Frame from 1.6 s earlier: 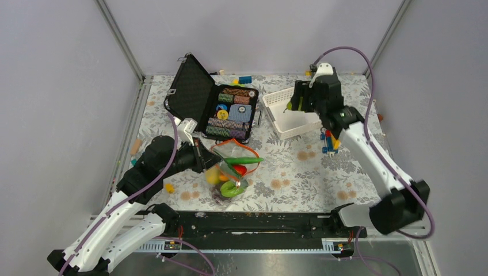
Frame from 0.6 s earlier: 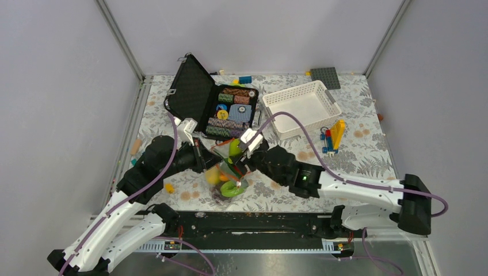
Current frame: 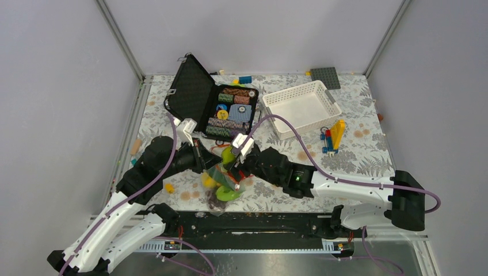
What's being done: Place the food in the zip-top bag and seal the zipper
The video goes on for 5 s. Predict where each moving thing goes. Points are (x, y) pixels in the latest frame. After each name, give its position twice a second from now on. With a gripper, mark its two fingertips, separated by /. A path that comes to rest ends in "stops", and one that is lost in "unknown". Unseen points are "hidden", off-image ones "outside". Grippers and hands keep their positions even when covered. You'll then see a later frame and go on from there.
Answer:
green toy pear: (230, 156) (232, 157) (235, 157) (237, 158) (240, 158) (242, 159) (245, 159) stops
clear zip-top bag with red zipper and toy food: (225, 178) (228, 176) (232, 175) (236, 174) (239, 173) (243, 172) (246, 170) (250, 169) (252, 168) stops
left gripper: (222, 158)/(221, 161) (224, 157)/(224, 160) (227, 156)/(226, 159) (229, 156)/(228, 159) (232, 155)/(231, 158) (234, 154)/(233, 157) (237, 154)/(236, 157) (239, 153)/(238, 156) (242, 153)/(241, 156) (240, 155)/(240, 159) (236, 158)/(243, 169)
right gripper: (227, 165)/(238, 178) (231, 163)/(241, 175) (234, 161)/(244, 173) (238, 159)/(247, 171) (242, 157)/(250, 169) (245, 155)/(253, 166) (249, 153)/(256, 164) (252, 150)/(259, 162) (256, 149)/(263, 161) (260, 142)/(269, 160) (267, 135)/(271, 142)

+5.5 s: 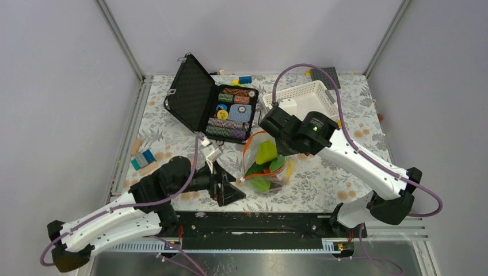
green toy pear: (266, 152) (271, 150) (274, 150) (272, 159) (268, 165) (266, 169) hidden hidden hidden hidden hidden
clear zip-top bag with red zipper and toy food: (267, 162) (271, 162) (273, 162) (268, 170) (265, 176) (263, 180) (262, 183) (258, 186) (258, 188) stops
left gripper: (236, 179)/(246, 196) (249, 179)/(257, 189) (256, 178)/(261, 182) (251, 178)/(251, 182) (247, 181)/(247, 184) (246, 181)/(246, 185) (245, 179)/(245, 182) (243, 178)/(245, 184) (238, 167)/(249, 190) (241, 169)/(251, 187) (250, 174)/(252, 179)
right gripper: (263, 129)/(266, 132) (271, 129)/(274, 132) (282, 130)/(285, 133) (289, 146)/(297, 158) (270, 153)/(279, 184) (249, 158)/(261, 188) (246, 170)/(254, 181) (248, 171)/(253, 174) (253, 169)/(256, 172) (265, 170)/(267, 174) (265, 171)/(267, 175)

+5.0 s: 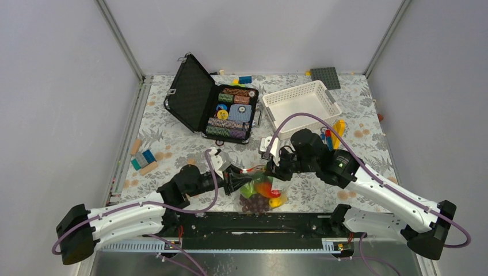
left gripper: (251, 175)/(252, 178) (250, 176)/(250, 179) (249, 177)/(249, 180) (249, 178)/(249, 181) (248, 179)/(248, 182) (247, 180)/(247, 183) (247, 180)/(248, 185) (244, 179)/(248, 189) (242, 179)/(248, 191) (239, 178)/(247, 191) (243, 180)/(248, 188)
right gripper: (265, 171)/(267, 175) (264, 171)/(266, 175) (263, 173)/(266, 176) (263, 174)/(266, 178) (263, 176)/(266, 180) (262, 177)/(266, 181) (257, 178)/(261, 182) (253, 176)/(259, 181) (252, 175)/(258, 181) (250, 175)/(257, 181) (247, 177)/(255, 185)

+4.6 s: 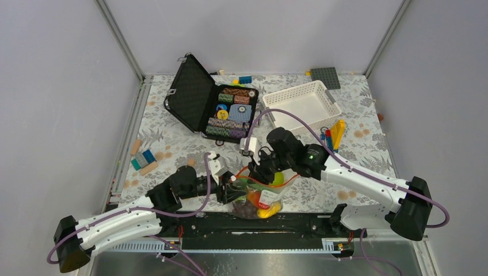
left gripper: (239, 178)/(247, 191) (245, 181)/(248, 186) (247, 179)/(247, 182) (249, 179)/(249, 182) (246, 175)/(248, 185) (243, 173)/(246, 186) (242, 176)/(244, 184) (242, 179)/(243, 183) (243, 182)/(243, 185) stops
right gripper: (249, 175)/(256, 181) (246, 178)/(255, 187) (264, 166)/(268, 190) (250, 177)/(254, 185) (252, 180)/(254, 183) (254, 181)/(256, 184) (255, 180)/(256, 184) (253, 179)/(253, 183) (241, 179)/(244, 183) stops

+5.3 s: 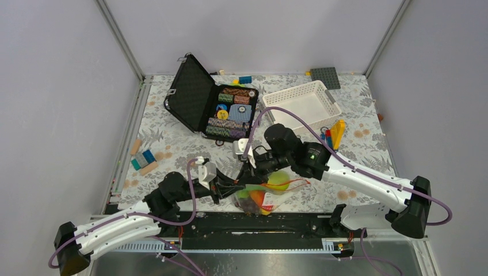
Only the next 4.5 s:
green toy pear: (279, 181) (278, 181) (278, 181) (265, 175) (259, 170) (259, 168) (273, 167) (287, 166) stops
clear zip-top bag with red zipper and toy food: (266, 192) (265, 192) (262, 192) (251, 187) (245, 181) (244, 177) (258, 173) (271, 170) stops
left gripper: (244, 184)/(244, 187) (242, 181)/(242, 185) (239, 179)/(239, 182) (231, 168)/(230, 171) (221, 160)/(221, 163) (220, 154)/(220, 157) (239, 144)/(240, 147) (254, 136)/(260, 143) (221, 129)/(235, 139) (187, 123)/(203, 139)
right gripper: (236, 179)/(239, 183) (234, 178)/(237, 182) (250, 178)/(252, 182) (265, 173)/(267, 177) (274, 168)/(277, 172) (282, 167)/(284, 171) (297, 167)/(299, 171) (310, 172)/(317, 175) (315, 170)/(329, 174) (323, 162)/(336, 168)

